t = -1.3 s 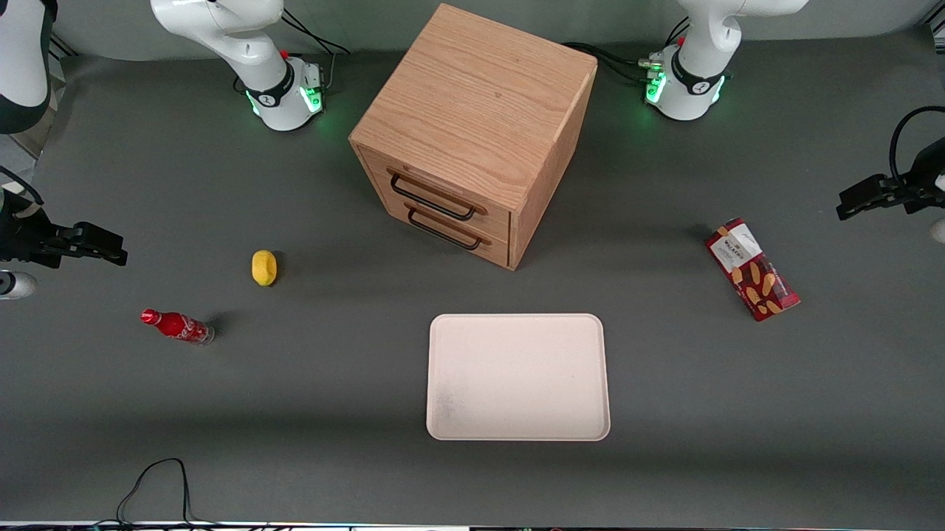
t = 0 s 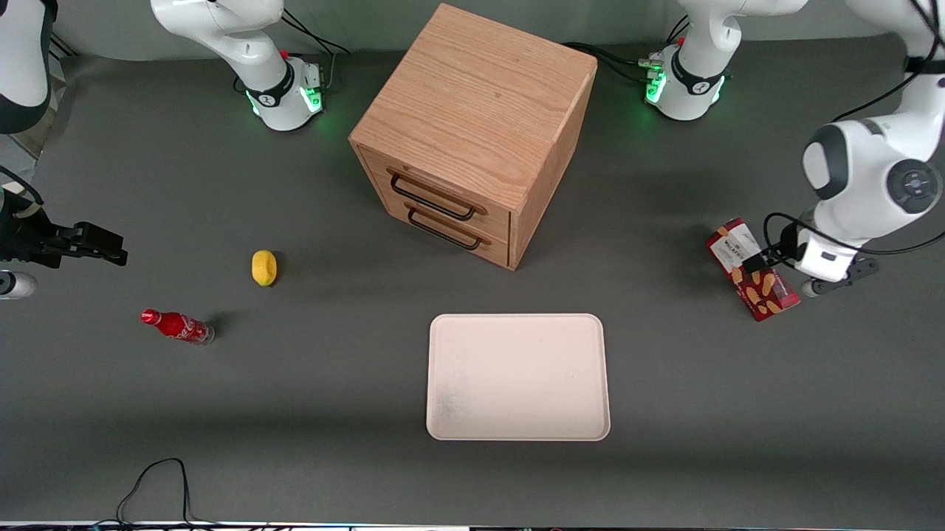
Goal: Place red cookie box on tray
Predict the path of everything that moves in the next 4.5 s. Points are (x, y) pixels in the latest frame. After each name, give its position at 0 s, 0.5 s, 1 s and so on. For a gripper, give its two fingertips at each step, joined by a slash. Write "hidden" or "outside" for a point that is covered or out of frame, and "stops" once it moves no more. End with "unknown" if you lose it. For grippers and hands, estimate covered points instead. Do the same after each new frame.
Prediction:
red cookie box: (753, 270) (753, 270) (764, 280) (776, 294) (747, 300) (651, 341) (592, 369) (590, 372) stops
right gripper: (746, 263)/(749, 271) (738, 269)/(744, 277) (752, 276)/(756, 284) (764, 287)/(767, 294) (731, 288)/(735, 298) (628, 332)/(631, 343) (578, 358)/(579, 368) (635, 336)/(636, 348) (692, 315)/(694, 328) (744, 295)/(746, 310)

